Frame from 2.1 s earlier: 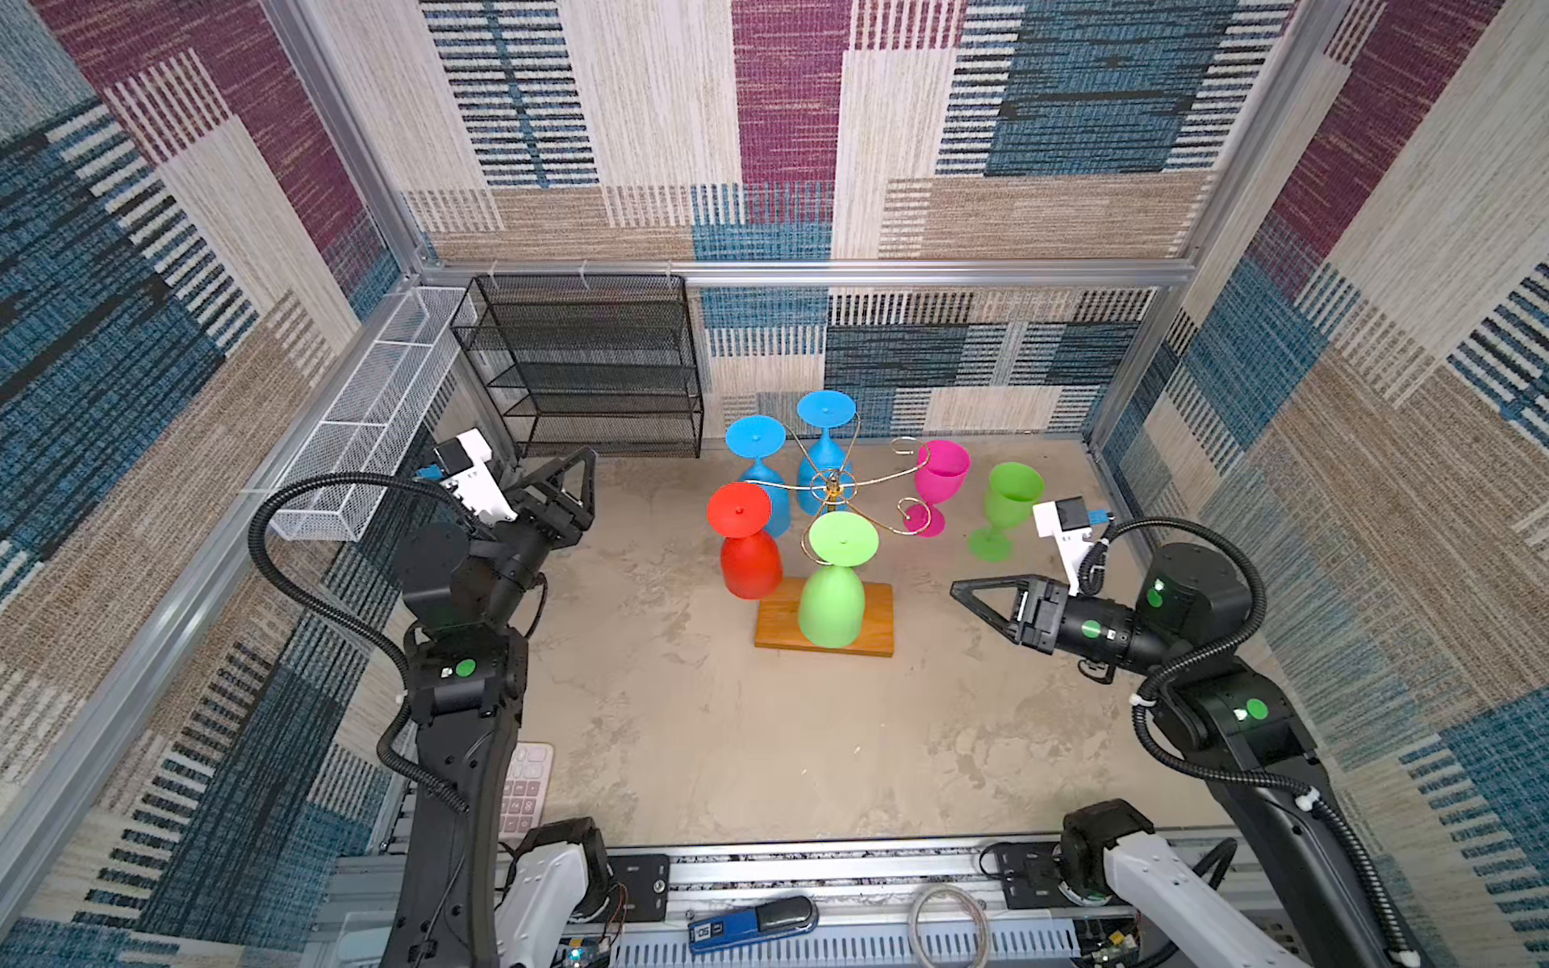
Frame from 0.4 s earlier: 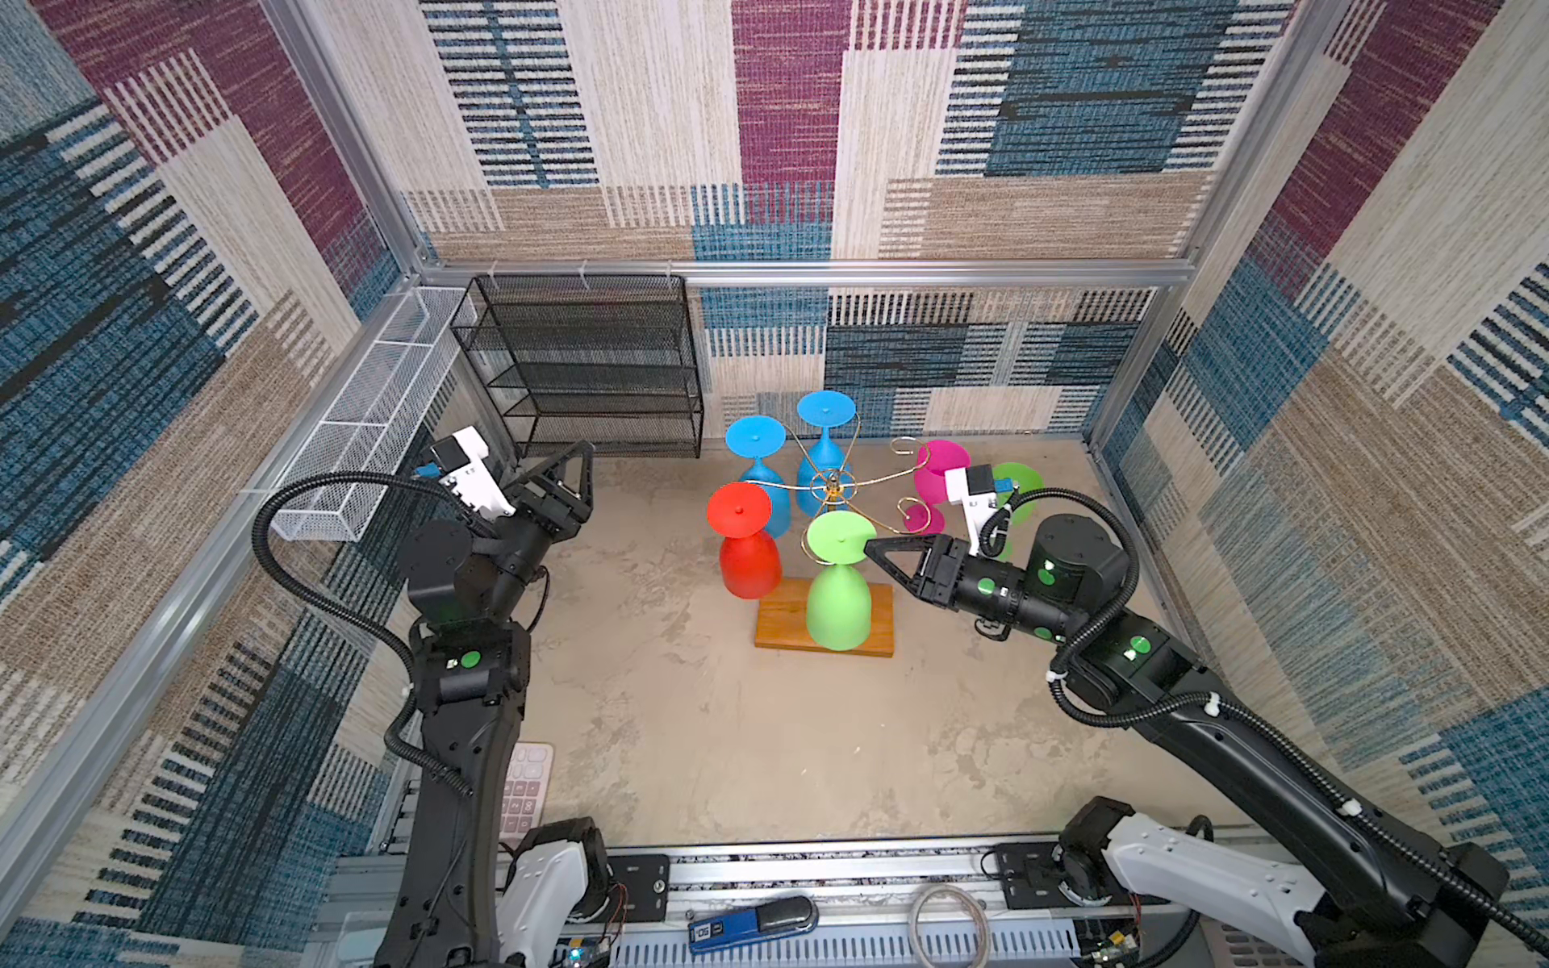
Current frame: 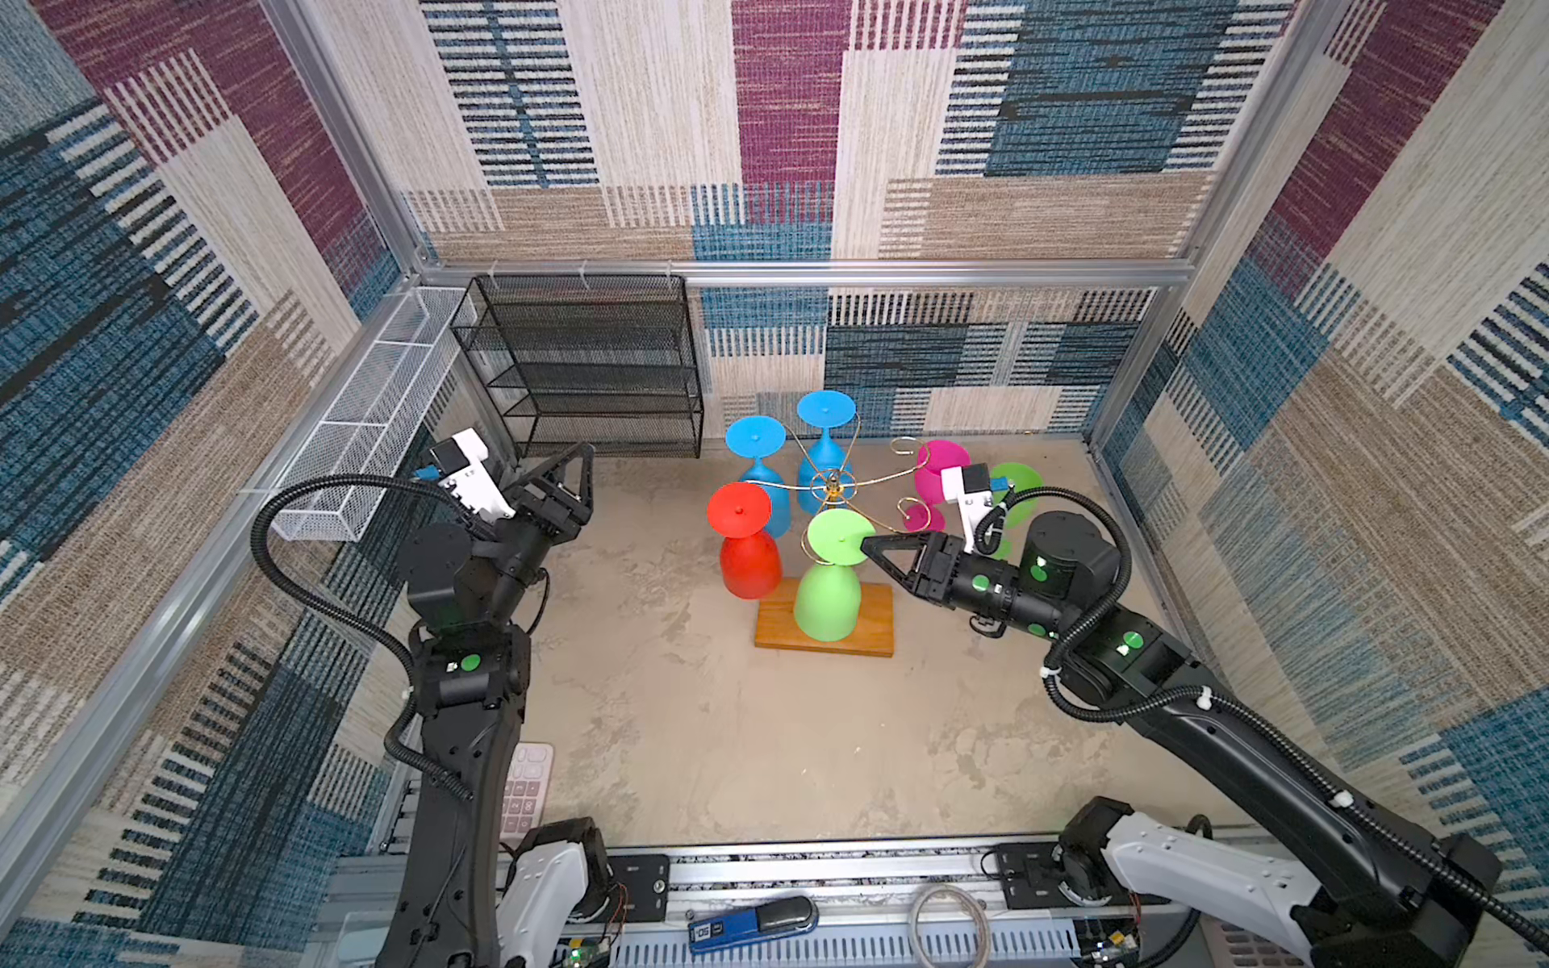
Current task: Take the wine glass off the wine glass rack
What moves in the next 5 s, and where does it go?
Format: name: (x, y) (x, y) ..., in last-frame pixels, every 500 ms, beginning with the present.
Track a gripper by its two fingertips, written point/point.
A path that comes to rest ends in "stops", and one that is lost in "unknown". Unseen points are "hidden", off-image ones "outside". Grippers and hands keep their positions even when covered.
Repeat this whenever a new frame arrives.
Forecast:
light green wine glass: (830, 578) (839, 568) (840, 563) (840, 560) (837, 556) (833, 554) (829, 558) (824, 562) (820, 557) (816, 551) (813, 546)

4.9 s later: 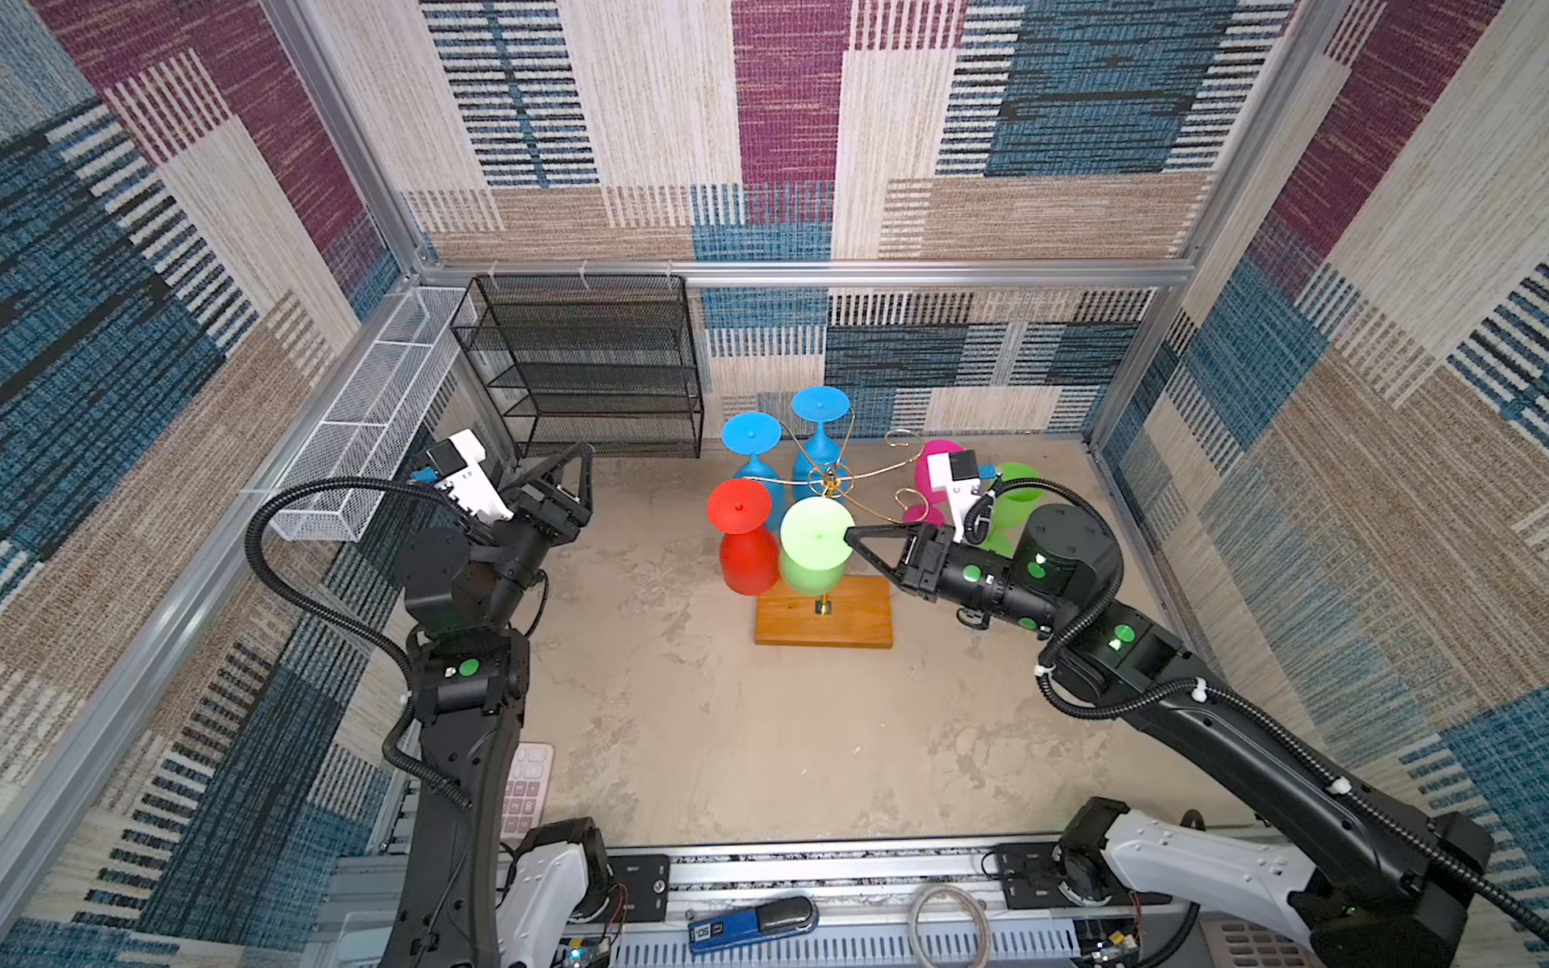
robot's left gripper: (559, 459)/(586, 447) (559, 459)/(586, 447) (559, 459)/(586, 447) (559, 454)/(586, 442) (556, 427)/(581, 413) (547, 397)/(572, 381) (541, 392)/(565, 376) (538, 392)/(562, 376) (540, 396)/(562, 378) (552, 401)/(572, 383) (555, 401)/(575, 384)

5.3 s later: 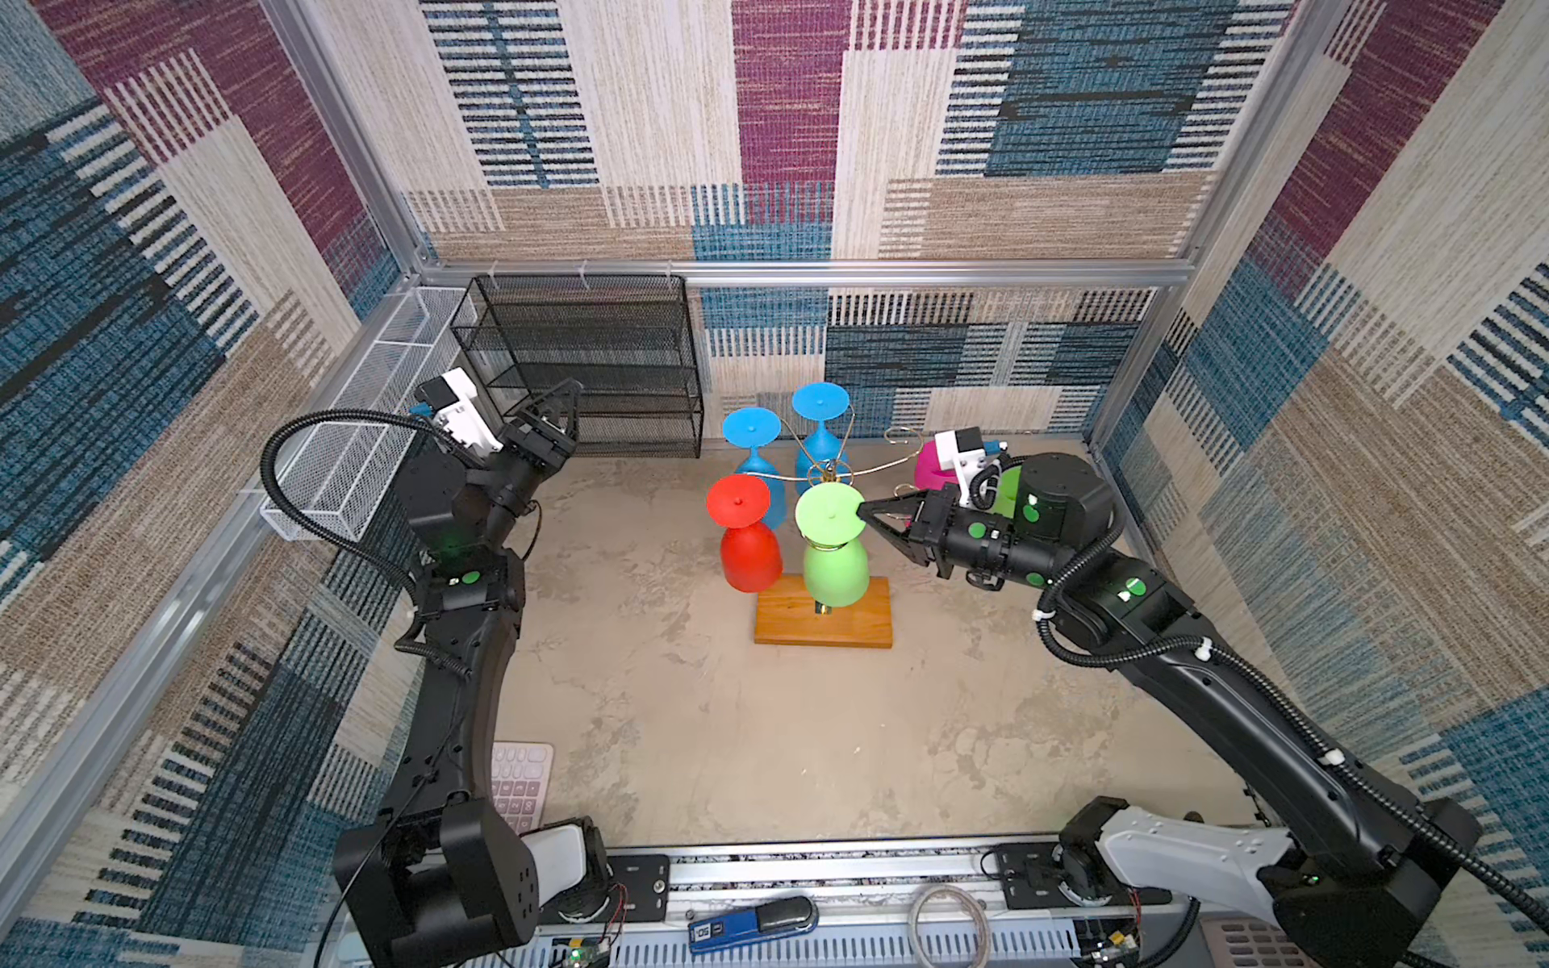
robot's right gripper: (858, 510)/(859, 512) (855, 519)/(856, 520) (850, 526)/(851, 527) (846, 528)/(846, 529) (841, 527)/(841, 528) (839, 525)/(840, 526) (844, 522)/(844, 523) (856, 520)/(856, 521) (865, 523)/(866, 524) (875, 528)/(876, 529) (888, 532)/(888, 534)

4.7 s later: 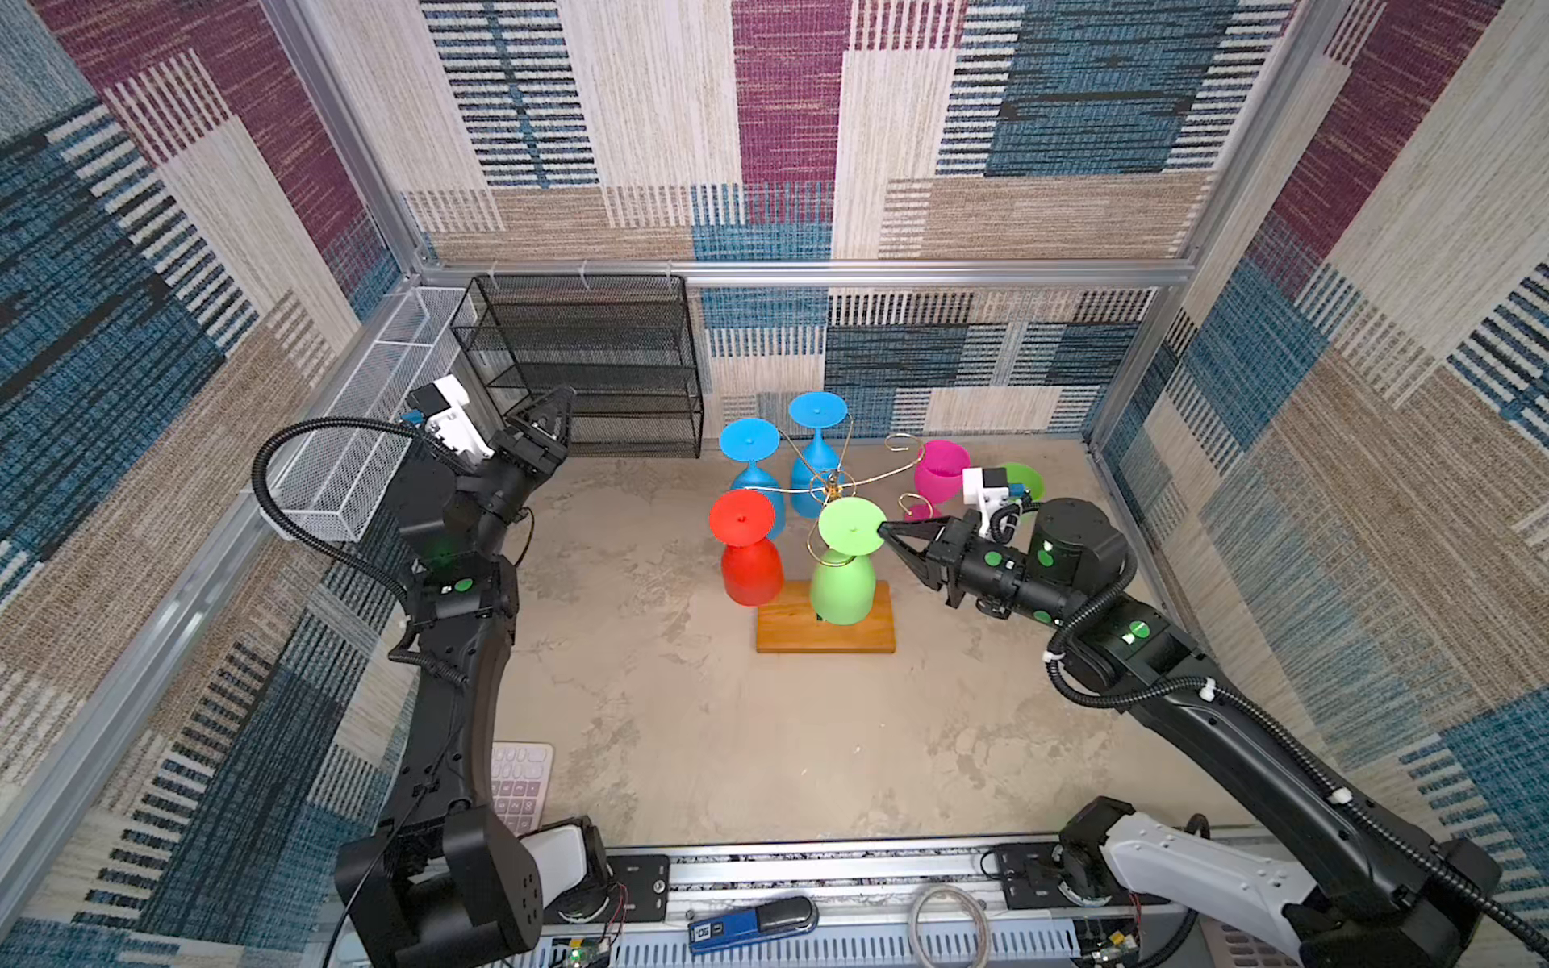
light green wine glass: (845, 564) (859, 569) (886, 583) (925, 588) (957, 515) (990, 441) (995, 370) (888, 307) (842, 317) (825, 317) (830, 332)
robot's left gripper: (551, 408)/(568, 390) (552, 412)/(569, 394) (551, 409)/(568, 392) (549, 409)/(566, 391) (547, 403)/(563, 386) (547, 352)/(559, 340) (686, 332)/(689, 330) (759, 323)/(760, 323) (784, 320)/(781, 322) (793, 329)/(792, 329) (797, 322)/(797, 322)
robot's right gripper: (879, 529)/(880, 531) (896, 536)/(896, 537) (923, 554)/(924, 555) (956, 562)/(956, 563) (996, 551)/(996, 553) (1036, 473)/(1037, 475) (998, 363)/(1000, 364) (902, 324)/(904, 324) (862, 335)/(864, 334) (846, 337)/(848, 336) (845, 333)/(854, 326)

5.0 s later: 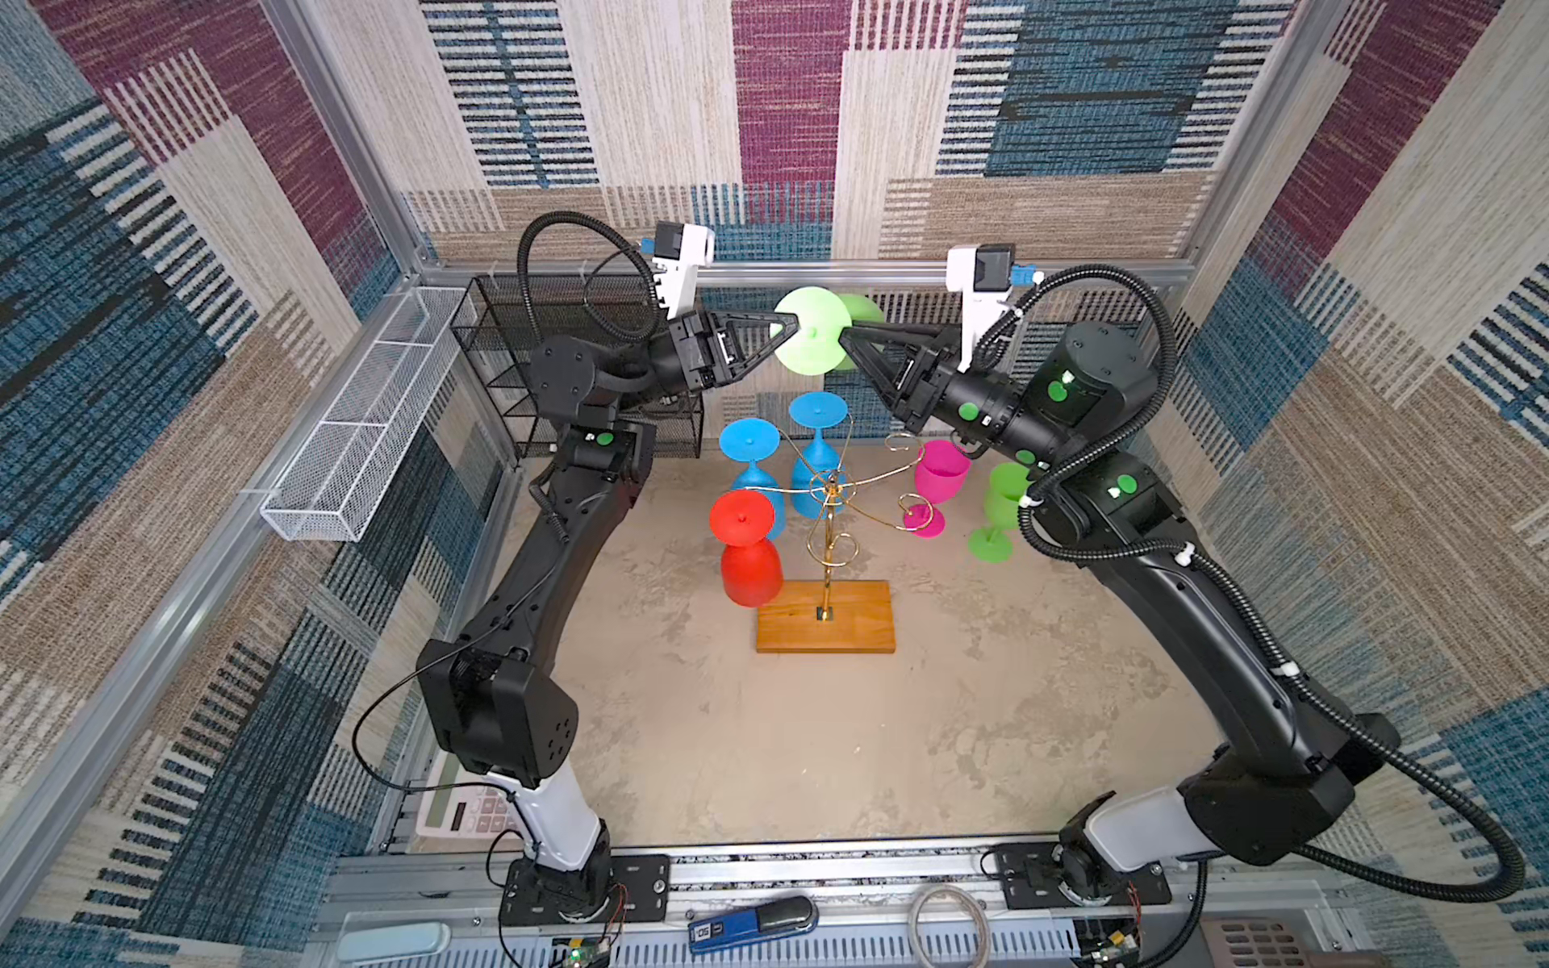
light green wine glass: (830, 332) (816, 307) (804, 327) (797, 328) (793, 328) (791, 321) (812, 312) (854, 299) (847, 342) (822, 379) (811, 394)
robot's left gripper: (797, 322)/(797, 322) (775, 294)/(774, 293) (767, 308)/(767, 307) (758, 305)/(758, 304) (751, 302)/(750, 301) (749, 295)/(748, 294) (749, 299)/(741, 287) (713, 308)/(724, 314) (715, 290)/(743, 325) (748, 303)/(769, 344) (754, 309)/(768, 338)
robot's right gripper: (845, 333)/(854, 326) (859, 370)/(927, 325) (814, 384)/(884, 321) (779, 372)/(844, 308) (770, 370)/(834, 308) (770, 356)/(830, 301) (780, 353)/(833, 308) (823, 349)/(876, 310) (821, 399)/(867, 363) (796, 427)/(836, 392) (788, 440)/(825, 407)

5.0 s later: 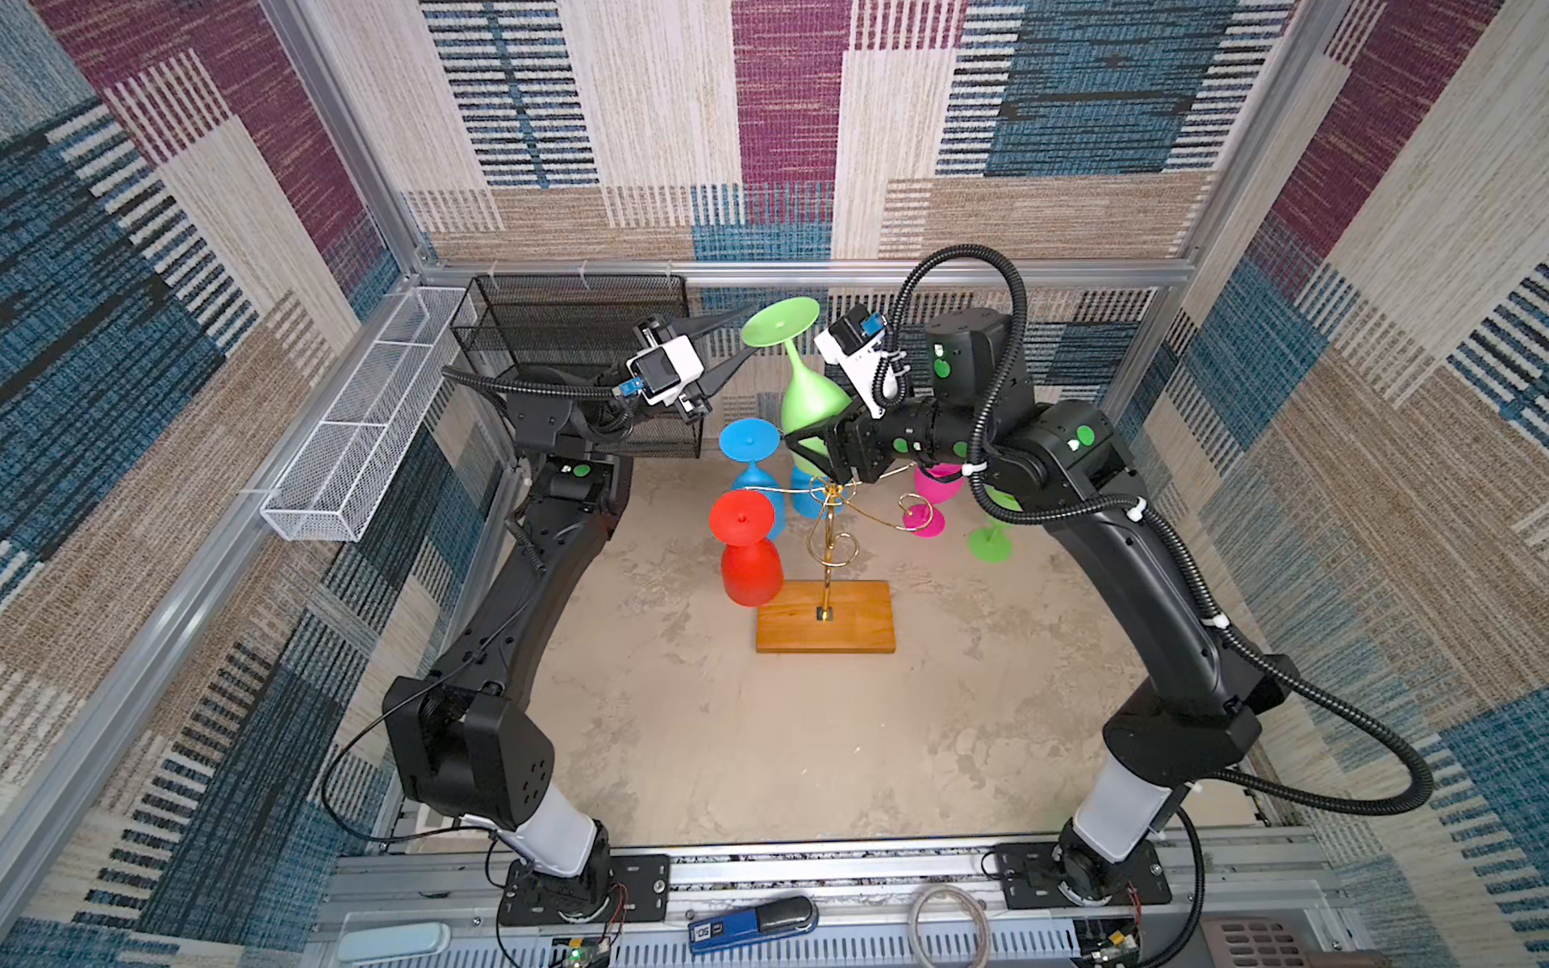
light green wine glass: (811, 394) (813, 394) (821, 392) (794, 361) (783, 356) (777, 354) (778, 356) (836, 354) (977, 348) (1025, 426) (1019, 533)
robot's left gripper: (754, 309)/(768, 338) (763, 329)/(765, 334) (758, 330)/(759, 334) (707, 311)/(709, 314) (691, 325)/(693, 326) (692, 330)/(694, 332) (693, 333)/(695, 334) (690, 332)/(702, 342) (631, 329)/(662, 341) (574, 371)/(614, 375) (545, 410)/(587, 408)
robot's right gripper: (788, 440)/(825, 407) (787, 443)/(823, 411) (792, 443)/(840, 398) (861, 437)/(915, 381) (859, 407)/(903, 372) (828, 369)/(866, 347) (820, 352)/(828, 347) (831, 350)/(833, 348) (994, 327)/(997, 327) (1091, 439)/(1095, 439) (1044, 553)/(1047, 553)

